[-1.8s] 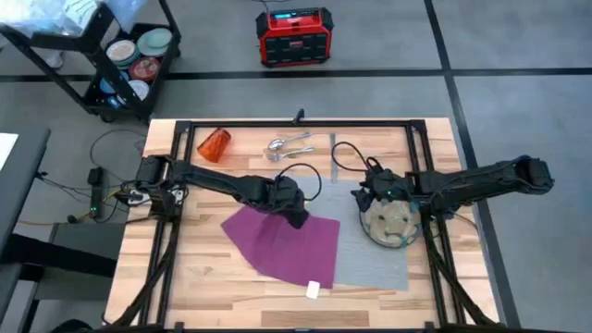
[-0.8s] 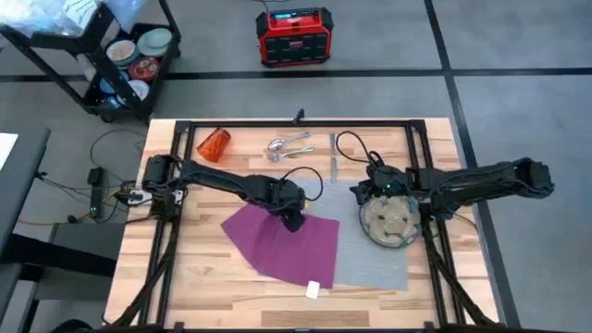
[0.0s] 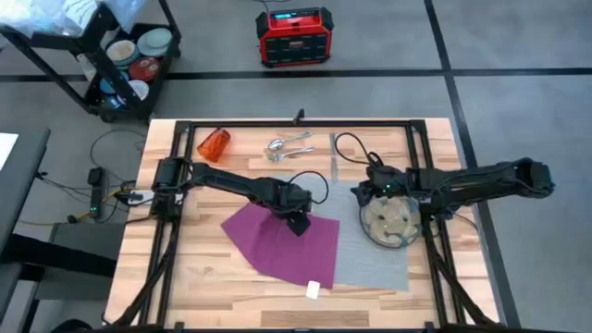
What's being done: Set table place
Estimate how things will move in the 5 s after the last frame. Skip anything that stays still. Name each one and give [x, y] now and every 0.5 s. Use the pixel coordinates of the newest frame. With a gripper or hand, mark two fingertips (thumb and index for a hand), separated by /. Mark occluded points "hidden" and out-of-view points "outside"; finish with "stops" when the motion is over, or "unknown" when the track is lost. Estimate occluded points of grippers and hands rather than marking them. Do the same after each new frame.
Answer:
purple cloth napkin: [283, 244] [284, 233] [286, 221] [285, 202] [286, 186] [272, 195] [270, 203] [272, 210] [270, 217] [263, 204] [256, 192]
tan wooden plate: [121, 51] [121, 51] [121, 51] [121, 51] [121, 51] [122, 49] [122, 49] [121, 47] [117, 45] [127, 53] [136, 60]
left gripper: [279, 216]/[282, 213] [286, 204]/[288, 201] [293, 192]/[295, 190] [296, 176]/[298, 173] [293, 160]/[295, 157] [267, 174]/[270, 171] [269, 196]/[271, 193] [278, 218]/[280, 215] [279, 226]/[281, 223] [266, 206]/[269, 203] [253, 185]/[256, 182]
right gripper: [352, 191]/[351, 189] [350, 193]/[349, 190] [348, 194]/[347, 191] [348, 197]/[347, 195] [353, 210]/[353, 202] [353, 206]/[355, 198] [351, 203]/[355, 196] stops
human hand: outside outside outside outside [111, 47]/[106, 52] [112, 46]/[107, 51] [112, 45]/[108, 50] [115, 44]/[113, 48] [125, 42]/[133, 39] [132, 46]/[140, 44] [140, 50]/[148, 50]

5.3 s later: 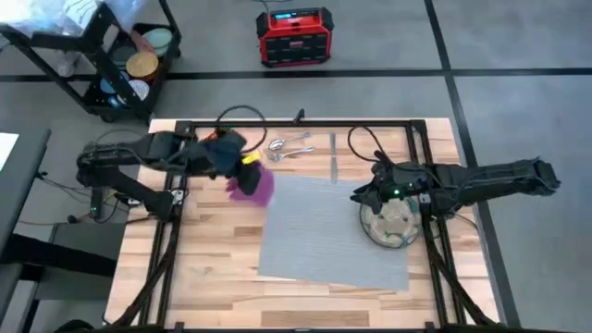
purple cloth napkin: [252, 184] [280, 205] [287, 226] [300, 207] [316, 178] [319, 163] [320, 152] [318, 148] [308, 172] [298, 195] [293, 209]
left gripper: [245, 173]/[248, 170] [275, 221]/[278, 219] [280, 235]/[283, 233] [296, 208]/[298, 206] [317, 173]/[318, 170] [322, 152]/[323, 149] [323, 134]/[324, 131] [322, 126]/[323, 123] [310, 155]/[312, 152] [299, 184]/[302, 181] [294, 200]/[297, 197]
right gripper: [351, 198]/[354, 191] [351, 198]/[354, 191] [348, 208]/[352, 200] [343, 210]/[346, 201] [337, 210]/[339, 201] [332, 208]/[333, 199] [326, 206]/[328, 198] [321, 203]/[323, 195] [319, 199]/[321, 191] stops

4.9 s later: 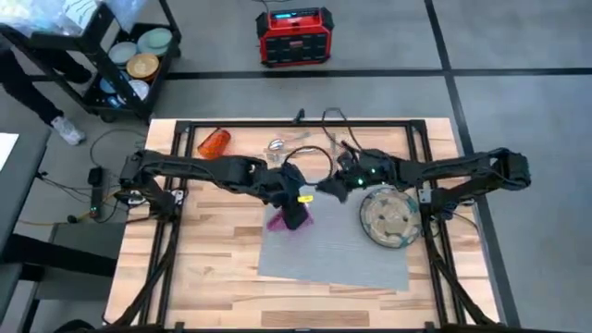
purple cloth napkin: [290, 214] [309, 189] [329, 163] [325, 161] [312, 174] [300, 191] [296, 200] stops
left gripper: [290, 207]/[293, 204] [309, 172]/[311, 169] [328, 139]/[329, 136] [328, 143]/[329, 140] [311, 179]/[313, 176] [299, 203]/[301, 200] [292, 206]/[294, 203] stops
right gripper: [315, 190]/[317, 183] [325, 218]/[327, 211] [317, 209]/[321, 203] [319, 181]/[322, 173] [321, 175]/[323, 166] [314, 186]/[315, 177] [312, 193]/[312, 186] [316, 194]/[314, 188] [314, 196]/[311, 190] stops

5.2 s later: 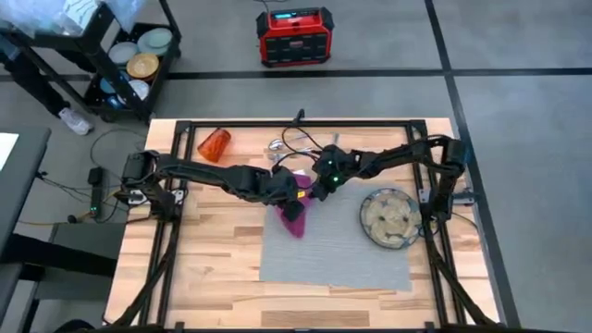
purple cloth napkin: [295, 203] [298, 198] [298, 200] [297, 198] [297, 196] [293, 197] [291, 201] [291, 201] [291, 201] [278, 198] [244, 224]
left gripper: [288, 207]/[290, 204] [279, 217]/[283, 215] [274, 219]/[278, 216] [271, 215]/[277, 210] [267, 211]/[276, 204] [261, 219]/[269, 213] [262, 223]/[270, 218] [271, 209]/[278, 203] [277, 202]/[282, 198] [266, 204]/[270, 201] [243, 226]/[246, 223]
right gripper: [309, 197]/[307, 194] [308, 174]/[306, 171] [308, 179]/[306, 176] [305, 173]/[303, 170] [302, 166]/[300, 164] [310, 173]/[307, 170] [317, 182]/[314, 179] [321, 187]/[318, 183] [332, 196]/[328, 190] [337, 199]/[333, 194] [338, 201]/[335, 196]

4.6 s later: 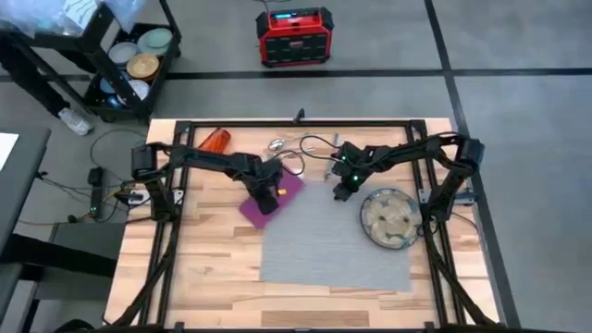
purple cloth napkin: [272, 197] [237, 231] [239, 244] [231, 245] [223, 242] stops
beige plate with green pattern: [390, 218] [392, 219] [392, 219] [392, 219] [392, 219] [392, 219] [392, 219] [392, 219] [392, 219] [384, 221] [351, 228]
gray placemat: [336, 235] [337, 235] [337, 235] [337, 235] [337, 235] [337, 235] [337, 235] [337, 235] [337, 235] [332, 237] [312, 247]
left gripper: [262, 203]/[265, 201] [238, 231]/[241, 228] [244, 231]/[248, 228] [233, 231]/[236, 228] [221, 230]/[225, 227] [236, 211]/[239, 208] [260, 196]/[262, 192] [291, 209]/[292, 207] [310, 213]/[312, 211] [296, 222]/[299, 220] [293, 228]/[297, 226]
right gripper: [338, 200]/[334, 194] [338, 201]/[335, 196] [338, 201]/[335, 196] [338, 201]/[335, 196] [338, 201]/[335, 196] [347, 192]/[344, 186] [357, 188]/[352, 181] [360, 208]/[353, 198] [374, 213]/[367, 203] [361, 226]/[355, 218] [337, 228]/[334, 222]

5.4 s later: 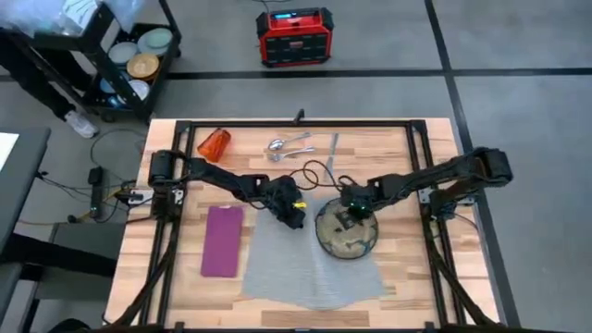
beige plate with green pattern: [347, 228] [353, 229] [353, 224] [353, 224] [355, 225] [358, 227] [360, 228] [338, 239] [316, 249] [294, 260] [278, 258]
gray placemat: [312, 249] [320, 250] [309, 261] [309, 261] [310, 261] [311, 261] [312, 261] [306, 262] [301, 264] [296, 265] [298, 259]
left gripper: [299, 228]/[302, 226] [325, 222]/[327, 220] [323, 218]/[328, 209] [326, 221]/[331, 211] [328, 222]/[332, 213] [330, 221]/[334, 215] [332, 221]/[335, 217] [314, 227]/[317, 224] [296, 233]/[300, 230] [278, 239]/[282, 236] [262, 237]/[267, 235]
right gripper: [344, 225]/[339, 219] [354, 216]/[351, 210] [356, 209]/[352, 203] [364, 215]/[358, 206] [369, 216]/[362, 207] [372, 216]/[366, 207] [376, 216]/[370, 207] [369, 225]/[363, 217] [363, 234]/[356, 226] [356, 243]/[350, 236] [357, 239]/[351, 231]

